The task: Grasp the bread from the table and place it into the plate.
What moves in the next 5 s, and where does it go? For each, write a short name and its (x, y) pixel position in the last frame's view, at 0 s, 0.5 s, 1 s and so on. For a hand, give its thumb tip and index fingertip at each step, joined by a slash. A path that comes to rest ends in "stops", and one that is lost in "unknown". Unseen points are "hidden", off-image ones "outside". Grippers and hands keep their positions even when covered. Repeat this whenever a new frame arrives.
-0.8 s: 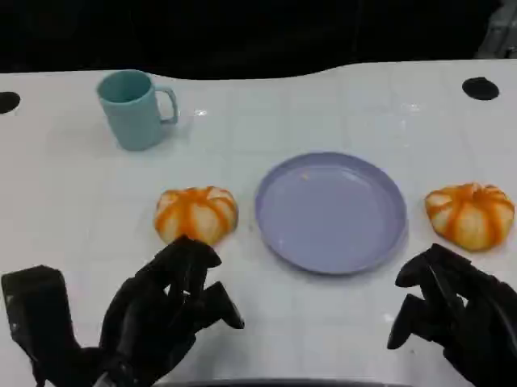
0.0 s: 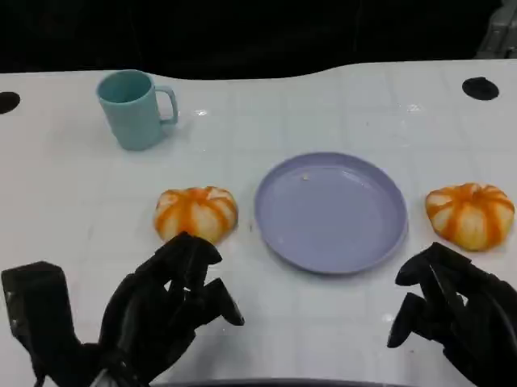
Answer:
orange-striped bread bun: (196, 216) (196, 216) (196, 220) (197, 219) (197, 218) (197, 217) (198, 213) (198, 202) (215, 161) (276, 129) (327, 139)
left robot hand: (241, 322)/(219, 260) (242, 277)/(242, 217) (225, 271)/(233, 175) (222, 262)/(227, 179) (220, 253)/(221, 182) (215, 245)/(214, 187) (205, 238)/(204, 194) (207, 228)/(201, 188) (226, 186)/(213, 151) (282, 157)/(276, 119) (326, 167)/(326, 126)

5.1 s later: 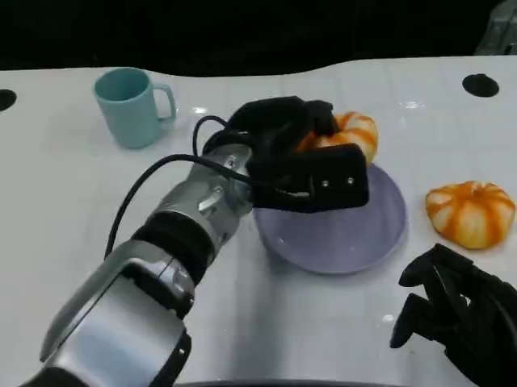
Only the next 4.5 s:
orange-striped bread bun: (336, 143) (337, 168) (330, 194) (322, 220) (321, 225) stops
left robot hand: (334, 171)/(335, 130) (332, 193)/(335, 149) (328, 192)/(330, 147) (325, 191)/(325, 145) (321, 174)/(325, 125) (292, 164)/(298, 113) (255, 218)/(233, 160) (241, 274)/(210, 214) (237, 311)/(206, 249) (238, 319)/(209, 257)

